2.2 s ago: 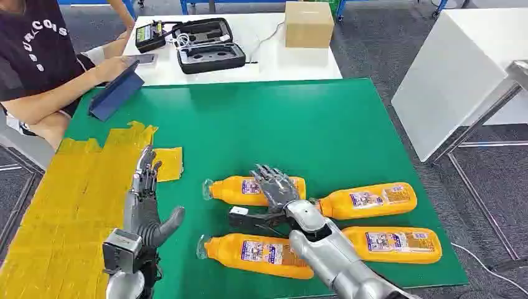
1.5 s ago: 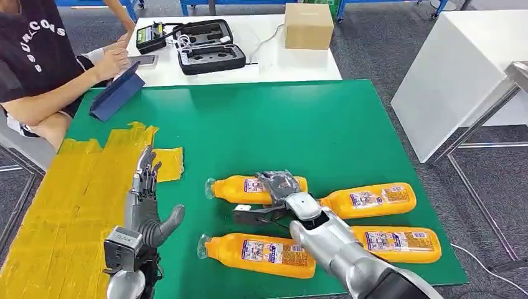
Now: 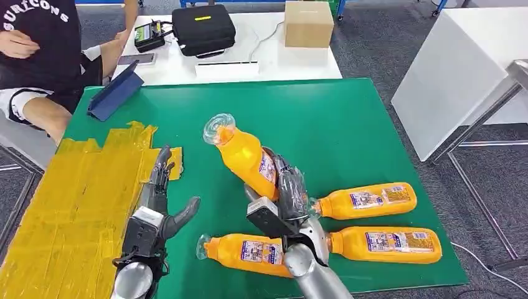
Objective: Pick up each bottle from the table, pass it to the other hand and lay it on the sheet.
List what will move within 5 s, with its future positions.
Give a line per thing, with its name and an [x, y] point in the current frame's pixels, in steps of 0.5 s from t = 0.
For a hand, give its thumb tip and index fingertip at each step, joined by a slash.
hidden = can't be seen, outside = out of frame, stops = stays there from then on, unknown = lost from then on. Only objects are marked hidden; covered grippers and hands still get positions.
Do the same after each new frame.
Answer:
orange detergent bottle: [247, 160] [223, 171] [211, 171] [195, 180] [178, 188] [168, 186] [158, 182] [116, 175] [124, 199] stops
white charging cable: hidden hidden hidden hidden hidden hidden hidden hidden [37, 57] [169, 41] [168, 39]
left robot hand: [196, 200]/[167, 148] [205, 198]/[185, 155] [213, 198]/[186, 159] [205, 201]/[191, 161] [197, 203]/[195, 163] [187, 196]/[184, 161] [176, 186]/[167, 159] [144, 176]/[116, 149] [155, 204]/[132, 173] [157, 206]/[136, 175] [162, 205]/[137, 170]
right robot hand: [247, 187]/[266, 149] [229, 199]/[243, 158] [218, 198]/[231, 159] [206, 209]/[215, 167] [194, 219]/[200, 174] [190, 225]/[198, 173] [187, 230]/[200, 171] [202, 216]/[229, 154] [219, 203]/[248, 140] [224, 201]/[258, 138] [232, 226]/[255, 163]
human hand on the left: [30, 38]/[39, 46] outside outside outside outside outside outside outside outside [193, 45]/[202, 37] [203, 51]/[212, 46]
human hand on the right: [120, 36]/[128, 37] [123, 33]/[130, 36] [115, 36]/[122, 45] [114, 37]/[121, 45] [113, 37]/[121, 45] [113, 37]/[120, 45] [113, 37]/[120, 45] [110, 37]/[119, 45] [2, 31]/[2, 58] outside outside

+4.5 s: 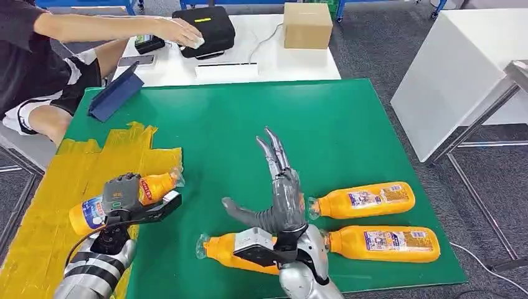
orange detergent bottle: [259, 254] [259, 254] [259, 254] [259, 254] [259, 254] [259, 253] [259, 247] [257, 241] [234, 205] [230, 184] [200, 195]
white charging cable: [169, 41] [168, 39] [166, 37] [165, 37] [165, 41] [162, 44] [146, 40] [136, 40] [158, 44] [163, 45] [162, 45]
left robot hand: [157, 206]/[136, 175] [162, 205]/[137, 170] [168, 204]/[138, 165] [169, 205]/[134, 161] [164, 209]/[124, 158] [162, 212]/[116, 156] [165, 212]/[120, 157] [169, 212]/[125, 155] [180, 230]/[155, 165] [183, 240]/[170, 172] [181, 239]/[174, 170]
right robot hand: [224, 201]/[258, 138] [232, 226]/[255, 163] [240, 252]/[251, 189] [252, 271]/[255, 210] [272, 281]/[269, 225] [287, 286]/[279, 236] [284, 276]/[276, 231] [280, 267]/[274, 226] [256, 240]/[261, 196] [247, 223]/[259, 178] [223, 233]/[232, 186]
human hand on the left: [193, 45]/[202, 37] [203, 51]/[212, 46] [212, 58]/[221, 55] [217, 62]/[226, 60] [215, 62]/[224, 61] [197, 63]/[206, 62] [116, 66]/[124, 69] [72, 62]/[80, 66] [101, 64]/[108, 67] [108, 67]/[115, 69] [107, 67]/[113, 70]
human hand on the right: outside outside outside outside outside outside outside [82, 25]/[87, 32] [108, 50]/[121, 46] [116, 63]/[132, 50] [114, 65]/[130, 51]

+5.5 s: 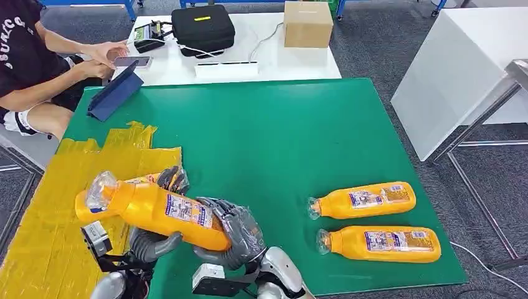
orange detergent bottle: [130, 195] [130, 195] [130, 195] [130, 195] [130, 195] [127, 185] [123, 159] [126, 136] [135, 118] [144, 100] [148, 93]
orange detergent bottle: [163, 213] [154, 218] [145, 210] [136, 192] [134, 195] [125, 219] [125, 229] [129, 219] [131, 204] [134, 189] [135, 185]
left robot hand: [179, 236]/[177, 168] [170, 239]/[164, 186] [160, 231]/[151, 182] [149, 217]/[139, 163] [151, 213]/[150, 172] [142, 235]/[145, 196] [141, 245]/[147, 209] [145, 234]/[149, 198] [148, 217]/[148, 181] [151, 200]/[147, 164] [154, 195]/[145, 158]
right robot hand: [196, 249]/[198, 200] [190, 254]/[184, 202] [196, 247]/[198, 191] [210, 233]/[231, 172] [238, 217]/[267, 161] [252, 213]/[287, 159] [255, 209]/[291, 156] [251, 208]/[285, 154] [242, 210]/[273, 156] [234, 213]/[262, 157] [229, 214]/[257, 158]
human hand on the left: [105, 66]/[111, 70] [105, 67]/[112, 70] [98, 72]/[105, 76] [87, 82]/[94, 85] [73, 81]/[79, 83] [61, 123]/[65, 139] [92, 141]/[92, 167] [90, 126]/[95, 146] [72, 118]/[77, 133] [54, 110]/[60, 120] [60, 115]/[65, 129]
human hand on the right: [112, 65]/[127, 52] [110, 65]/[125, 53] [111, 62]/[125, 53] [116, 55]/[126, 52] [117, 53]/[127, 51] [121, 49]/[131, 48] stops

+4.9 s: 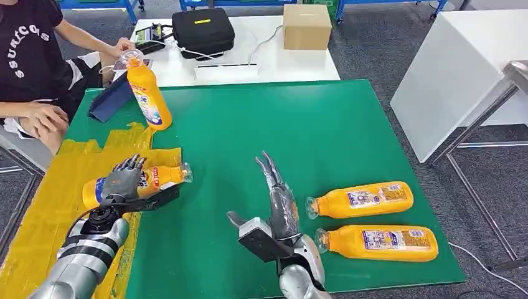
orange detergent bottle: [135, 184] [136, 186] [137, 187] [130, 178] [108, 151] [87, 124] [101, 108] [108, 105] stops
orange detergent bottle: [365, 202] [365, 202] [365, 202] [365, 202] [365, 202] [365, 202] [360, 195] [355, 191] [344, 176] [331, 156] [324, 141]
left robot hand: [153, 194]/[146, 159] [157, 199]/[141, 157] [152, 211]/[128, 155] [140, 220]/[114, 157] [146, 222]/[121, 157] [153, 223]/[128, 156] [157, 222]/[134, 154] [159, 223]/[137, 154] [164, 223]/[142, 154] [168, 222]/[147, 154] [173, 221]/[153, 154]
right robot hand: [229, 214]/[257, 158] [231, 214]/[258, 159] [237, 214]/[265, 159] [261, 212]/[285, 157] [314, 210]/[330, 159] [366, 209]/[374, 161] [380, 211]/[375, 167] [369, 208]/[359, 165] [354, 194]/[350, 153] [337, 177]/[344, 138] [328, 164]/[342, 125]
human hand on the left: [58, 109]/[67, 121] [64, 124]/[62, 140] [55, 119]/[56, 134] [46, 111]/[57, 124] [69, 117]/[83, 131] [91, 122]/[109, 138] [103, 120]/[125, 137] [91, 73]/[99, 73] [96, 57]/[101, 53] [111, 59]/[117, 57] [120, 60]/[128, 60]
human hand on the right: [121, 51]/[133, 49] [121, 50]/[132, 48] [120, 48]/[131, 46] [120, 47]/[131, 45] [120, 47]/[131, 45] [120, 47]/[131, 45] [120, 47]/[131, 45] [110, 50]/[120, 52] [111, 47]/[120, 50] [118, 42]/[126, 44] [123, 39]/[130, 40]

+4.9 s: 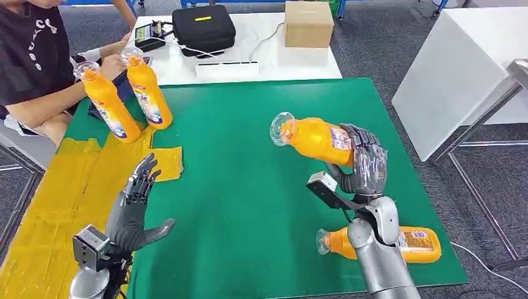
orange detergent bottle: [323, 141] [327, 140] [314, 134] [230, 165] [191, 180] [185, 184] [186, 184] [186, 184] [173, 179] [144, 184] [138, 183]
left robot hand: [172, 221]/[153, 154] [174, 221]/[153, 154] [182, 221]/[163, 153] [193, 212]/[172, 156] [200, 210]/[184, 152] [204, 212]/[196, 148] [205, 210]/[201, 161] [205, 208]/[197, 167] [194, 197]/[172, 159] [166, 199]/[147, 162] [156, 198]/[146, 162]
right robot hand: [328, 164]/[342, 126] [331, 163]/[346, 123] [300, 159]/[335, 137] [228, 198]/[251, 162] [196, 217]/[213, 176] [191, 222]/[207, 180] [190, 223]/[209, 182] [189, 224]/[210, 182] [200, 218]/[221, 162] [239, 210]/[266, 154] [263, 204]/[294, 150]
human hand on the left: [120, 60]/[128, 59] [120, 61]/[128, 60] [120, 60]/[128, 59] [120, 60]/[128, 59] [120, 60]/[128, 59] [120, 60]/[128, 59] [120, 59]/[128, 59] [120, 59]/[128, 59] [120, 60]/[128, 59] [117, 56]/[126, 49] [117, 56]/[126, 49]

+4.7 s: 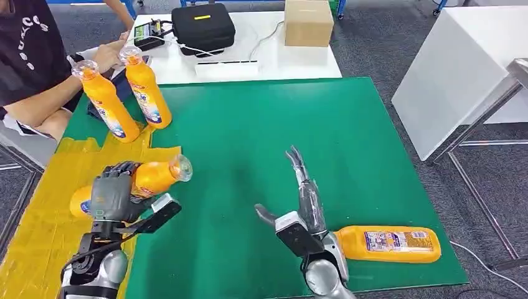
orange detergent bottle: [131, 188] [143, 180] [150, 176] stops
orange detergent bottle: [382, 244] [382, 244] [382, 244] [382, 244] [382, 244] [382, 244] [373, 235] [358, 220] [331, 193] [298, 160] [239, 175]
left robot hand: [153, 201]/[137, 164] [158, 196]/[152, 160] [162, 197]/[161, 157] [163, 201]/[142, 155] [160, 200]/[114, 151] [159, 203]/[112, 152] [163, 202]/[116, 151] [167, 202]/[121, 151] [187, 211]/[154, 155] [211, 221]/[193, 160] [219, 216]/[203, 155]
right robot hand: [257, 206]/[287, 152] [267, 202]/[298, 148] [294, 226]/[315, 171] [355, 270]/[360, 211] [400, 273]/[403, 217] [397, 269]/[397, 221] [387, 257]/[385, 214] [373, 239]/[370, 202] [339, 216]/[345, 181] [299, 188]/[315, 154] [241, 207]/[260, 176]
human hand on the left: [116, 55]/[125, 44] [119, 57]/[127, 52] [119, 58]/[127, 57] [117, 57]/[125, 54] [116, 55]/[125, 48] [115, 54]/[124, 43] [112, 56]/[121, 51] [111, 59]/[122, 50] [110, 60]/[117, 57] [108, 59]/[115, 58] [105, 58]/[112, 54]

